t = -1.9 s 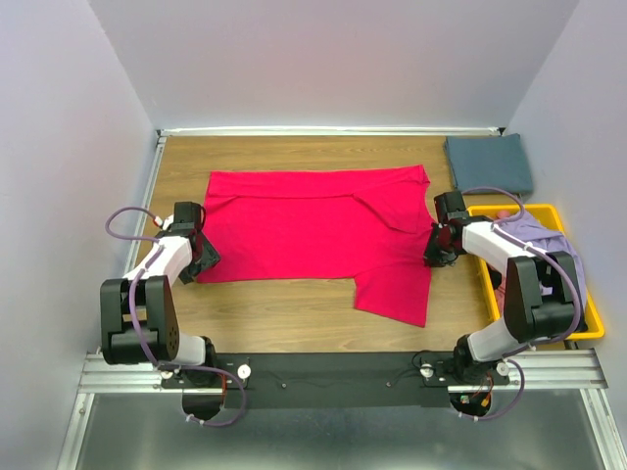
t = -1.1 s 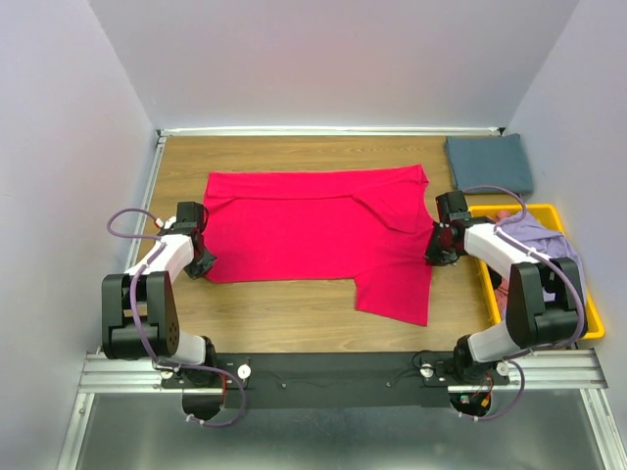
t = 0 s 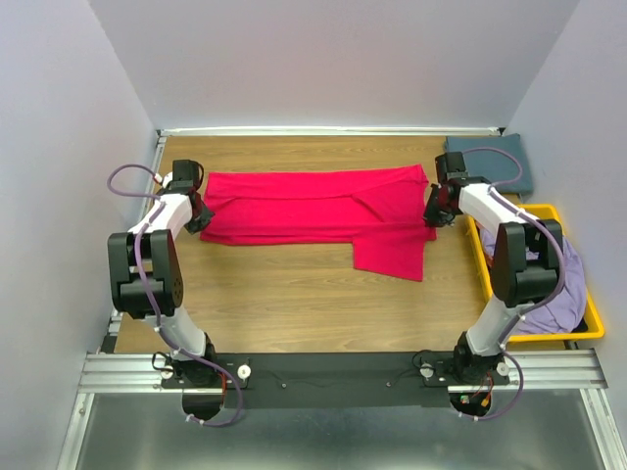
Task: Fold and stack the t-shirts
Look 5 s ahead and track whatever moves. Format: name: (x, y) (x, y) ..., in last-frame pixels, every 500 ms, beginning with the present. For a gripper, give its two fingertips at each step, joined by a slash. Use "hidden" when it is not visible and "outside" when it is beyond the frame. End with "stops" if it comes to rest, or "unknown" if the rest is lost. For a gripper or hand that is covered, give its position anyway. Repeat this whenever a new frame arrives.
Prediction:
robot's left gripper: (202, 227)/(202, 227) (204, 222)/(204, 222) (191, 230)/(211, 215) (191, 246)/(207, 233) (198, 236)/(208, 229) (204, 230)/(204, 230) (200, 242)/(200, 242) (189, 255)/(201, 241) (191, 240)/(205, 227) stops
robot's right gripper: (429, 225)/(429, 225) (425, 225)/(425, 225) (422, 216)/(435, 221) (421, 237)/(432, 242) (415, 248)/(426, 254) (414, 250)/(425, 256) (414, 253)/(424, 258) (416, 256)/(427, 262) (416, 252)/(427, 258) (412, 259)/(415, 261) (409, 220)/(409, 220)

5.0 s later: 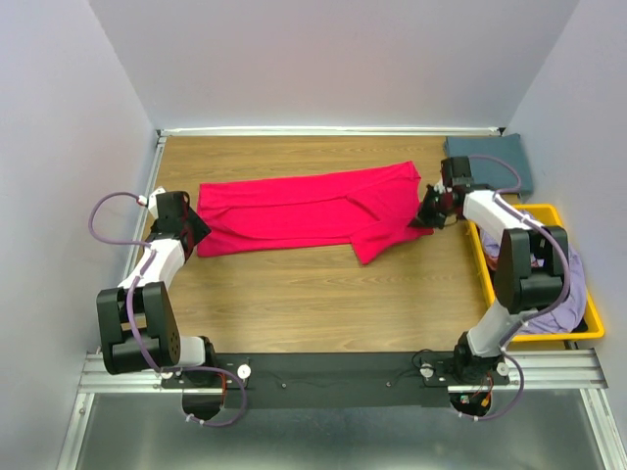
red t-shirt: (319, 211) (317, 209) (316, 209) (316, 209) (316, 209) (316, 209) (315, 213) (316, 221) (317, 226) stops
robot's left gripper: (187, 241)/(202, 229) (187, 241)/(202, 229) (188, 244)/(203, 232) (190, 246)/(206, 234) (193, 253)/(208, 240) (196, 255)/(208, 244) (202, 254)/(202, 254) (194, 274)/(197, 269) (189, 252)/(203, 236) (213, 245)/(228, 233) (213, 247)/(229, 236)
robot's right gripper: (410, 225)/(410, 225) (398, 181)/(398, 181) (396, 174)/(396, 174) (403, 184)/(413, 192) (425, 221)/(436, 229) (422, 223)/(431, 231) (427, 229)/(427, 229) (433, 242)/(434, 243) (409, 221)/(419, 225) (369, 242)/(379, 242) (370, 232)/(380, 233)

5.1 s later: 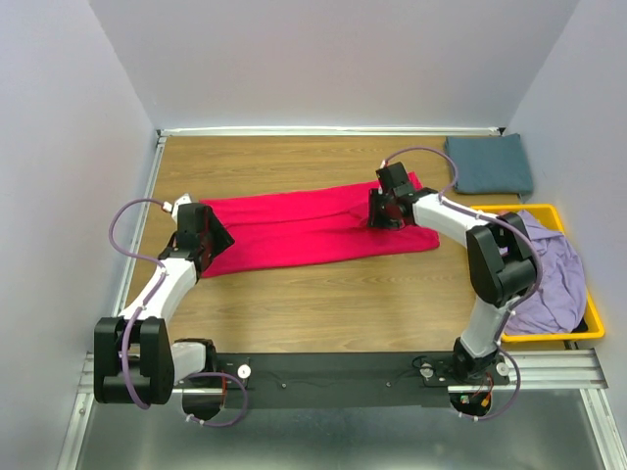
red t-shirt: (317, 226) (317, 226) (317, 226) (317, 226) (317, 226) (317, 226) (318, 226) (319, 225) (319, 225) (319, 222) (319, 210)
robot's left gripper: (213, 247)/(229, 237) (220, 245)/(238, 236) (263, 220)/(285, 217) (265, 226)/(286, 224) (264, 229)/(286, 226) (264, 232)/(285, 229) (262, 235)/(283, 232) (248, 241)/(269, 233) (216, 230)/(232, 220) (219, 229)/(229, 223) (264, 253)/(274, 247)
robot's right gripper: (368, 225)/(378, 225) (364, 208)/(375, 208) (408, 200)/(416, 206) (405, 199)/(410, 205) (405, 198)/(410, 204) (409, 202)/(409, 202) (411, 201)/(411, 201) (414, 199)/(414, 199) (409, 200)/(418, 207) (400, 223)/(409, 230) (393, 167)/(401, 173)

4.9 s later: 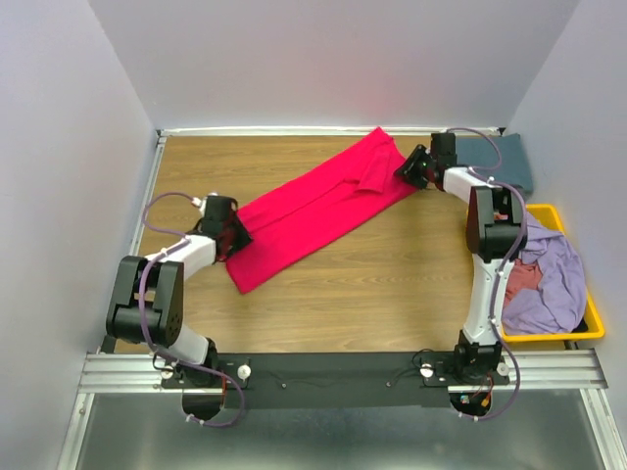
red t-shirt: (316, 208) (327, 217) (331, 221) (336, 228) (347, 242) (352, 248) stops
robot's left gripper: (242, 246)/(251, 240) (281, 274)/(301, 265) (253, 252)/(265, 248) (274, 277)/(285, 276) (299, 324)/(317, 326) (292, 271)/(314, 268) (272, 253)/(295, 247) (267, 254)/(290, 250) stops
robot's right gripper: (395, 175)/(403, 181) (390, 167)/(401, 172) (324, 227)/(330, 228) (333, 261)/(338, 262) (375, 270)/(385, 272) (370, 203)/(381, 204) (388, 174)/(397, 178) (378, 176)/(385, 181) (379, 184)/(382, 187) (377, 186)/(377, 186) (347, 196)/(347, 196)

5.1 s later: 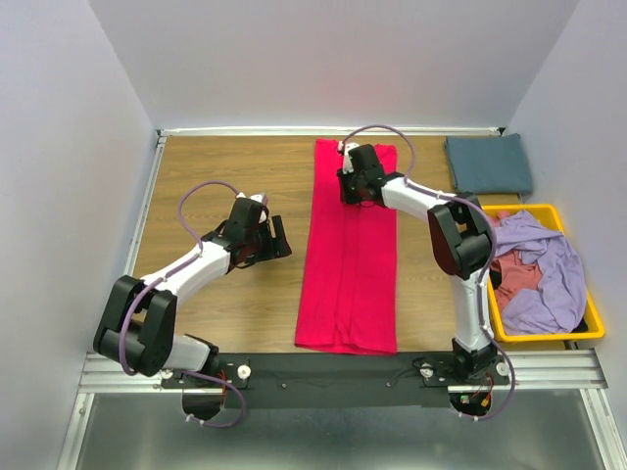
red t-shirt: (351, 250) (351, 250) (351, 250) (351, 250) (351, 250) (351, 250) (351, 250) (351, 250) (354, 232) stops
robot's left gripper: (268, 254)/(290, 250) (268, 257)/(290, 253) (266, 261)/(289, 257) (266, 259)/(288, 256) (265, 261)/(287, 258) (265, 260)/(287, 257) (265, 259)/(288, 256) (274, 259)/(294, 256) (276, 254)/(297, 248) (295, 275)/(318, 273) (306, 307)/(330, 307)
robot's right gripper: (342, 199)/(344, 198) (330, 193)/(344, 188) (353, 165)/(369, 168) (347, 169)/(364, 174) (340, 166)/(357, 171) (318, 160)/(334, 164) (319, 183)/(336, 186) (370, 186)/(380, 189) (358, 164)/(367, 167) (379, 187)/(400, 193) (408, 289)/(425, 293)

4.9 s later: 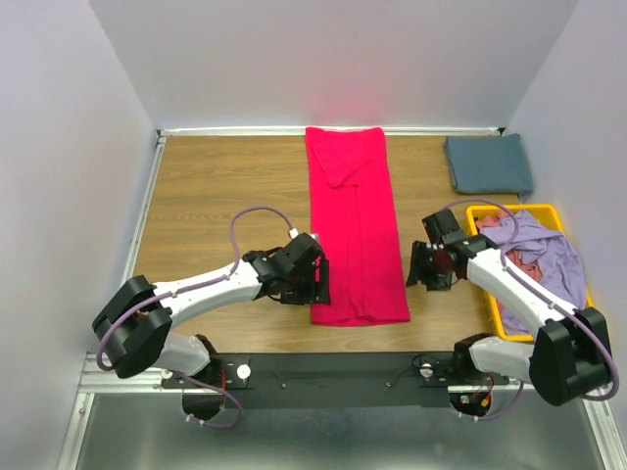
red t-shirt: (354, 230) (354, 230) (354, 230) (354, 230) (354, 230) (354, 230) (351, 238) (347, 233) (342, 214) (342, 209) (342, 208)
robot's left gripper: (305, 302)/(329, 302) (306, 316)/(331, 317) (310, 316)/(331, 317) (307, 315)/(327, 316) (308, 313)/(323, 312) (314, 321)/(325, 321) (317, 325)/(317, 325) (303, 331)/(303, 331) (294, 243)/(294, 243) (296, 220)/(296, 220) (297, 220)/(297, 220)
robot's right gripper: (407, 283)/(425, 287) (404, 308)/(421, 313) (399, 317)/(412, 319) (404, 318)/(404, 318) (403, 318)/(403, 318) (403, 319)/(403, 319) (403, 322)/(403, 322) (401, 307)/(401, 307) (385, 237)/(385, 237) (388, 217)/(388, 217) (386, 216)/(386, 216)

